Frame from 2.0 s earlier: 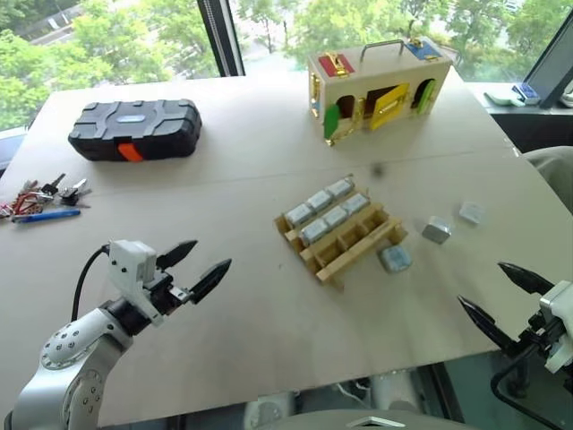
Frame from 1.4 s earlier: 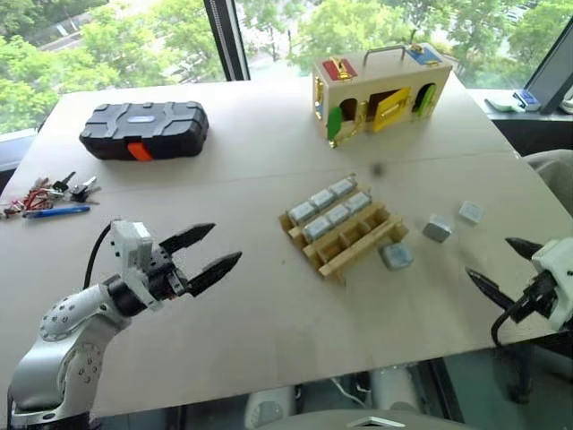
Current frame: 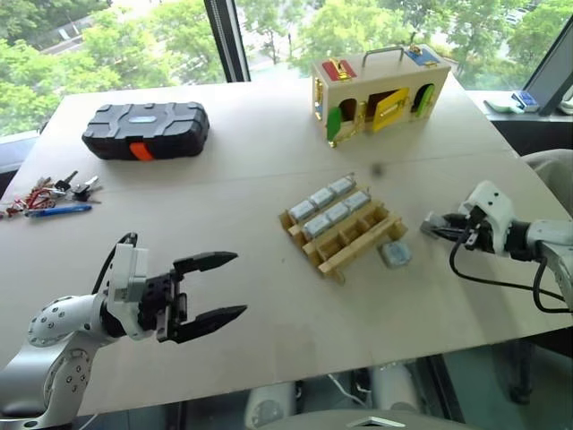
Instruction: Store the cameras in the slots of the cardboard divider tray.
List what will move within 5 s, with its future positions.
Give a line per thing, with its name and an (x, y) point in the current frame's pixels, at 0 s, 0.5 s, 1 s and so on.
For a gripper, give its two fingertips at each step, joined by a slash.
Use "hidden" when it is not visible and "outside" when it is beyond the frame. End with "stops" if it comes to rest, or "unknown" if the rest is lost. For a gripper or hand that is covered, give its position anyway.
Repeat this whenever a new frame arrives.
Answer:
small silver camera: (434, 226) (389, 204) (338, 241) (336, 247) stops
small blue-gray camera: (395, 256) (395, 256) (395, 256) (395, 256) (395, 256) (395, 256) (395, 256) (395, 256) (396, 255) (421, 238) (376, 223)
left gripper: (238, 255)/(247, 306) (239, 253)/(251, 302) (230, 265)/(246, 312) (227, 269)/(246, 316) (228, 267)/(246, 316) (238, 260)/(253, 309) (249, 251)/(259, 301) (255, 244)/(261, 295) (257, 252)/(263, 303) (292, 215)/(305, 244) (322, 211)/(332, 227)
right gripper: (431, 230)/(441, 217) (386, 213)/(389, 193) (338, 250)/(333, 229) (340, 254)/(331, 237) (340, 255)/(330, 237) (354, 254)/(358, 236) (370, 252)/(393, 235) (382, 249)/(413, 237) (381, 261)/(407, 242) (415, 256)/(423, 221) (369, 241)/(375, 205)

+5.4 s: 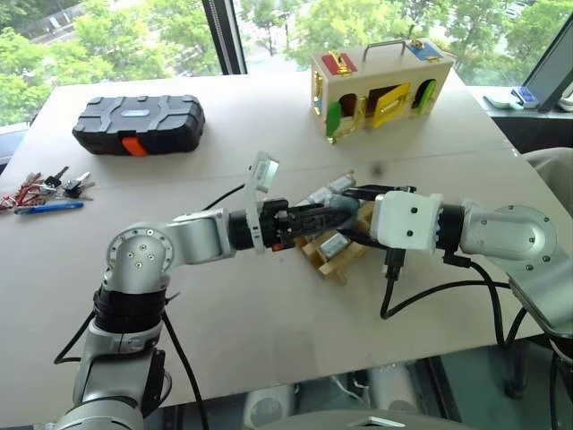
small silver camera: (332, 245) (337, 245) (338, 245) (338, 245) (333, 244) (324, 240) (319, 238) (314, 237) stops
small blue-gray camera: (343, 211) (342, 209) (352, 219) (357, 224) (354, 225) (347, 223) (343, 225) (338, 225) stops
small light gray camera: (471, 211) hidden (471, 211) (471, 211) (471, 211) (471, 211) (471, 211) (465, 210) (471, 211) (471, 211) (442, 198)
cardboard divider tray: (342, 229) (348, 229) (348, 229) (347, 229) (344, 228) (336, 225) (333, 223) (328, 222) stops
left gripper: (345, 209)/(351, 215) (346, 205)/(352, 212) (354, 214)/(360, 223) (359, 220)/(364, 229) (356, 222)/(361, 231) (348, 222)/(353, 231) (347, 221)/(353, 233) (311, 169)/(328, 189) (256, 214)/(267, 254) (260, 217)/(272, 259) (280, 205)/(295, 238)
right gripper: (336, 229)/(340, 193) (370, 238)/(393, 193) (408, 257)/(439, 206) (419, 265)/(453, 214) (419, 267)/(456, 217) (417, 268)/(453, 218) (414, 270)/(449, 219) (454, 231)/(500, 204) (455, 207)/(490, 200) (457, 209)/(486, 203) (431, 207)/(450, 187)

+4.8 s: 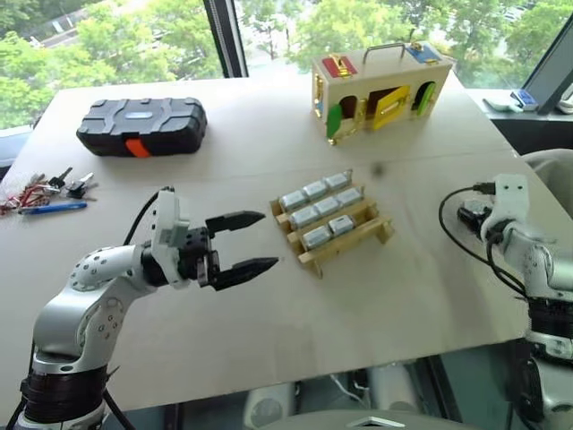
small light gray camera: (471, 211) (385, 189) (333, 190) (340, 192) (355, 196) (361, 202) (364, 205) (364, 208) (364, 211) stops
left gripper: (266, 216)/(278, 259) (310, 193)/(324, 210) (338, 186)/(345, 190) (347, 187)/(354, 192) (365, 193)/(371, 201) (369, 200)/(374, 209) (371, 203)/(376, 213) (370, 204)/(376, 216) (370, 205)/(376, 219) (297, 200)/(316, 213) (213, 214)/(247, 230)
right gripper: (458, 212)/(483, 205) (376, 205)/(385, 171) (323, 217)/(327, 169) (355, 238)/(368, 181) (411, 256)/(435, 206) (417, 261)/(445, 212) (419, 262)/(449, 214) (421, 262)/(452, 213) (424, 262)/(454, 212) (436, 254)/(470, 210) (457, 247)/(493, 212)

